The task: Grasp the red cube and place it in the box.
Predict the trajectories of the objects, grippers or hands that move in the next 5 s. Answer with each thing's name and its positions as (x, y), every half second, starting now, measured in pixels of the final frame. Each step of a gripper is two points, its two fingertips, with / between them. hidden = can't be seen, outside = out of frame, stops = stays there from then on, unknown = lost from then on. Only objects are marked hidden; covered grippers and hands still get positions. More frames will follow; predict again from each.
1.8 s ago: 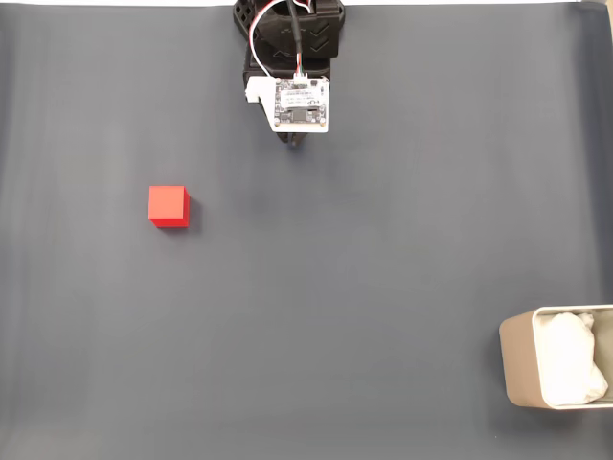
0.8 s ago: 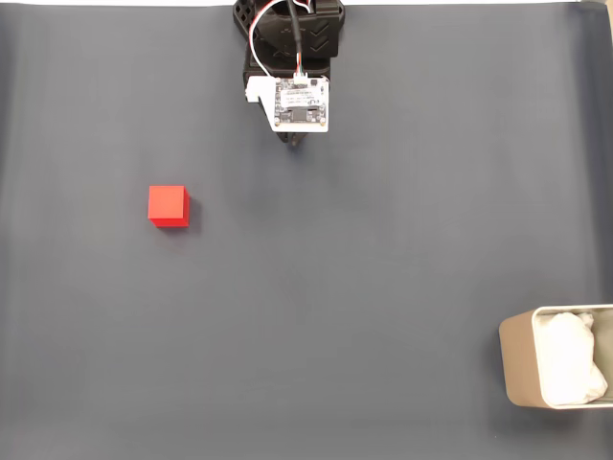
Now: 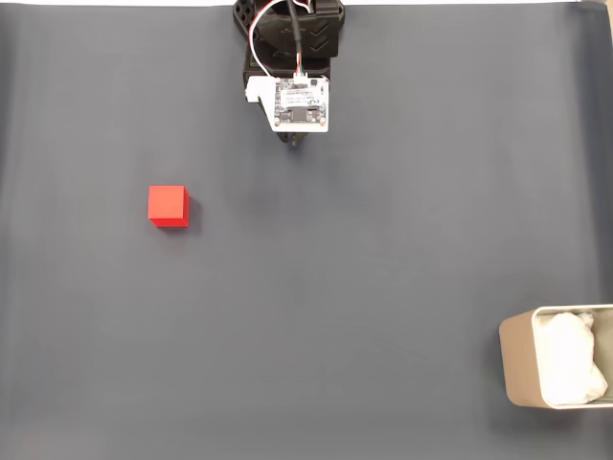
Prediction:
black robot gripper: (285, 142)/(294, 145) (285, 142)/(294, 145) (285, 142)/(294, 145) (285, 142)/(294, 145) (285, 152)/(294, 155) (281, 158)/(292, 160) (253, 136)/(265, 140) (175, 129)/(184, 138) (134, 136)/(157, 158) (136, 160)/(174, 188) (135, 177)/(182, 210)

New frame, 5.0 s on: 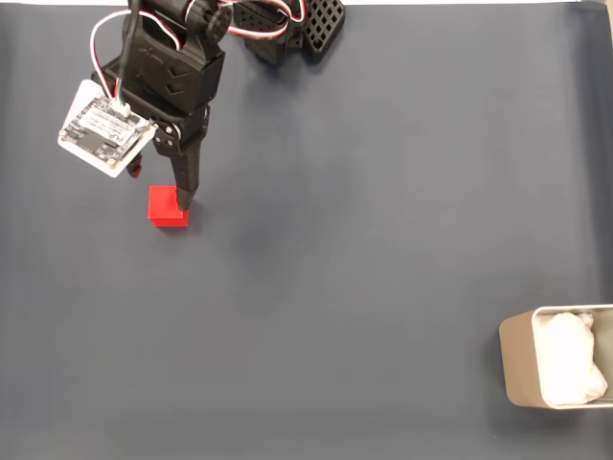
red cube: (169, 206) (169, 206) (169, 206) (169, 206) (174, 207) (179, 209) (182, 209) (183, 210) (183, 211) (197, 232) (273, 268)
black robot gripper: (135, 177)/(182, 210) (130, 178)/(187, 216) (133, 185)/(193, 222) (136, 192)/(198, 229) (151, 199)/(214, 234) (161, 202)/(225, 234) (165, 203)/(227, 231) (166, 205)/(213, 226) (167, 207)/(205, 224) (179, 227)/(221, 243) (250, 266)/(299, 270)

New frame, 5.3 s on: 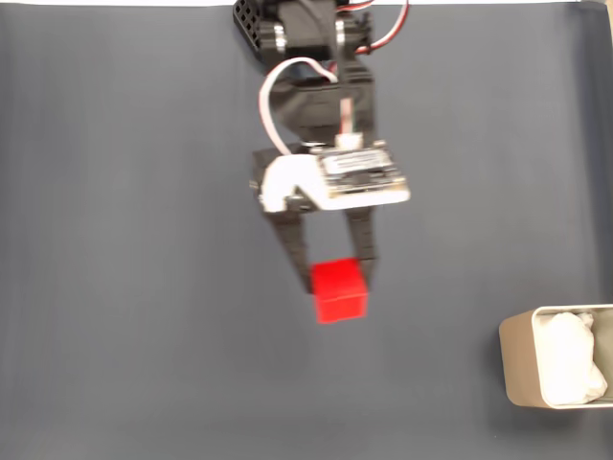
red cube: (339, 290) (445, 298) (541, 306) (592, 317) (605, 337) (600, 342) (595, 347) (594, 348) (583, 349) (555, 348) (555, 348)
black robot gripper: (312, 292)/(367, 285) (417, 306)/(468, 282) (513, 319)/(561, 282) (565, 332)/(608, 293) (580, 352)/(611, 312) (576, 357)/(611, 318) (572, 361)/(611, 323) (570, 362)/(611, 324) (571, 363)/(611, 318) (572, 363)/(611, 302) (567, 367)/(611, 309)

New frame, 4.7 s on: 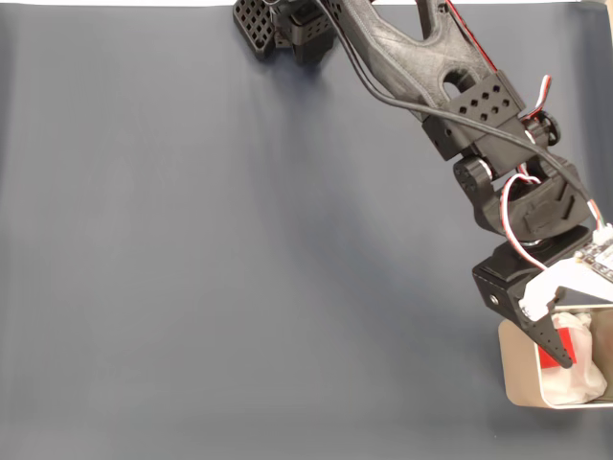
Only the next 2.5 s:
black robot gripper: (569, 367)/(611, 307) (565, 367)/(611, 311) (488, 383)/(510, 370) (344, 312)/(358, 313) (282, 226)/(293, 229) (284, 162)/(293, 165)

